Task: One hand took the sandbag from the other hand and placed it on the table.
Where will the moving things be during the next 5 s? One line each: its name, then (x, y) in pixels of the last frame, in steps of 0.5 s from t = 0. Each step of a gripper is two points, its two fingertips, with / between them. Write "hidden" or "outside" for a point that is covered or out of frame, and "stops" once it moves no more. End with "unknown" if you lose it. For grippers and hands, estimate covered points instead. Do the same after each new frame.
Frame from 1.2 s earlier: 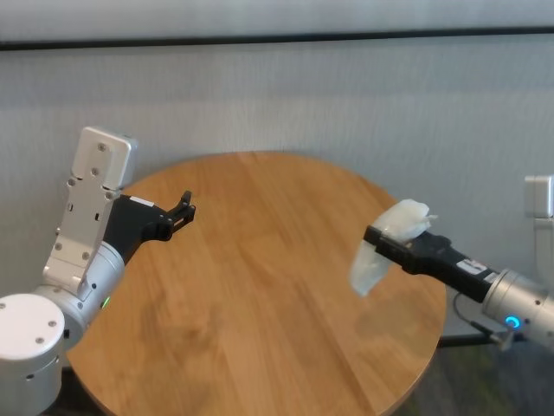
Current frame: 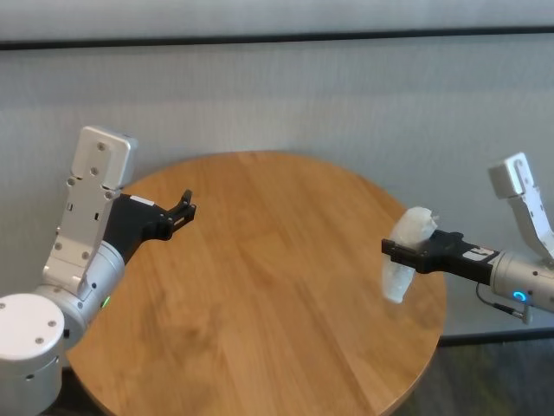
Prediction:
white sandbag: (406, 253) (393, 254) (396, 255) (394, 254) (392, 253) (360, 244) (336, 251) (319, 267) stops
robot's right gripper: (383, 239)/(403, 229) (373, 241)/(393, 230) (370, 244)/(391, 232) (369, 244)/(389, 231) (368, 244)/(390, 230) (365, 246)/(394, 227) (364, 247)/(396, 226) (363, 245)/(396, 225) (347, 229)/(380, 205) (312, 204)/(346, 173) (279, 190)/(315, 155)

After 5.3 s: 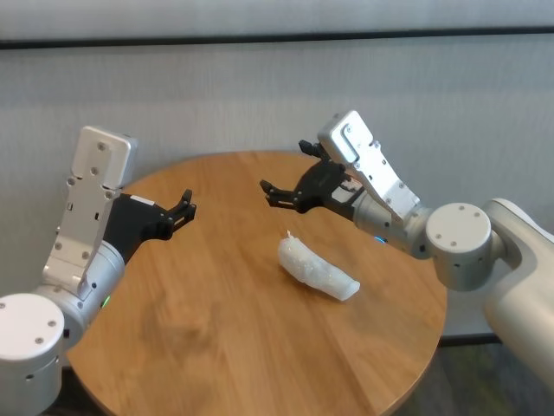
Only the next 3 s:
robot's right gripper: (263, 180)/(300, 144) (244, 168)/(281, 131) (240, 169)/(277, 132) (239, 168)/(277, 131) (236, 174)/(274, 136) (236, 183)/(273, 144) (237, 182)/(274, 143)

